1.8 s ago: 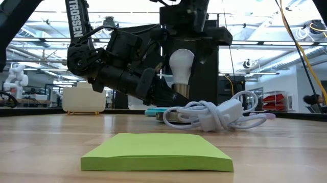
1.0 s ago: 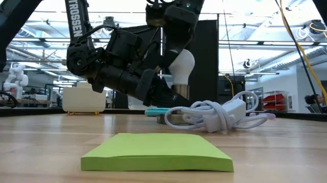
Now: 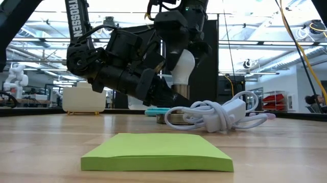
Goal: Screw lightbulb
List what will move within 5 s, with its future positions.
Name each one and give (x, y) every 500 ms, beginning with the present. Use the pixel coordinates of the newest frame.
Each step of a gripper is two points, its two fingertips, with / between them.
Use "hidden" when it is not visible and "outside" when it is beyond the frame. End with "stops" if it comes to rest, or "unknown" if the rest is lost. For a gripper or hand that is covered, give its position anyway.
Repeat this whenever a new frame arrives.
robot's right gripper: (169, 69)/(185, 77) (177, 72)/(181, 77) (184, 74)/(172, 75) (185, 76)/(166, 73) (182, 73)/(166, 72) (178, 61)/(177, 67) (170, 56)/(184, 68) (169, 72)/(186, 80) (178, 75)/(182, 80) (181, 76)/(169, 77) (175, 72)/(162, 73)

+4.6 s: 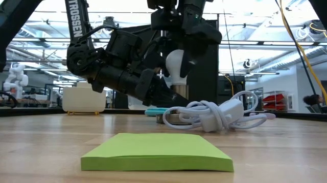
robot's right gripper: (179, 75)/(165, 75) (174, 70)/(163, 73) (172, 64)/(174, 74) (167, 66)/(182, 75) (172, 71)/(190, 77) (176, 72)/(186, 76) (181, 74)/(176, 76) (182, 76)/(167, 73) (176, 70)/(169, 72) (173, 64)/(177, 72) (170, 65)/(189, 74)

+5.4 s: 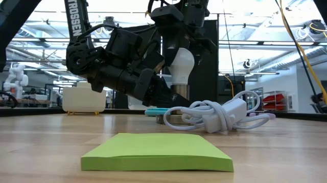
robot's right gripper: (167, 65)/(185, 74) (173, 68)/(181, 74) (180, 69)/(171, 72) (179, 71)/(165, 71) (176, 68)/(180, 75) (167, 65)/(186, 76) (169, 66)/(181, 74) (176, 69)/(176, 74) (180, 71)/(166, 72) (170, 65)/(168, 72) (168, 64)/(184, 75)

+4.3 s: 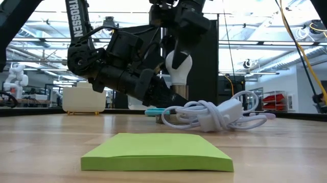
robot's right gripper: (172, 67)/(164, 71) (169, 63)/(177, 74) (165, 67)/(183, 78) (171, 70)/(179, 77) (183, 72)/(173, 76) (178, 76)/(166, 74) (172, 70)/(172, 76) (165, 58)/(177, 69) (165, 60)/(179, 71) (170, 62)/(176, 70) (178, 64)/(170, 68)

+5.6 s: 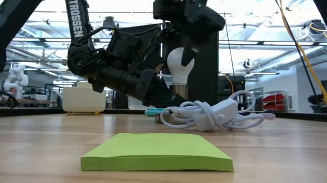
robot's right gripper: (180, 65)/(165, 67) (166, 58)/(166, 65) (169, 59)/(180, 68) (170, 64)/(180, 72) (176, 65)/(173, 69) (180, 68)/(165, 67) (172, 63)/(166, 67) (165, 61)/(174, 69) (168, 63)/(182, 72) (174, 66)/(176, 71) (176, 66)/(164, 67)

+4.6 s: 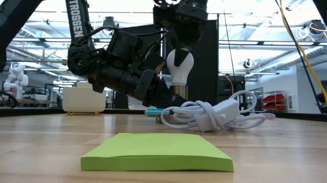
robot's right gripper: (175, 66)/(174, 70) (177, 66)/(164, 67) (171, 62)/(167, 67) (179, 64)/(184, 72) (166, 60)/(177, 70) (173, 68)/(180, 75) (179, 70)/(176, 75) (180, 71)/(166, 72) (171, 60)/(172, 67) (168, 65)/(181, 74) (171, 68)/(176, 73)

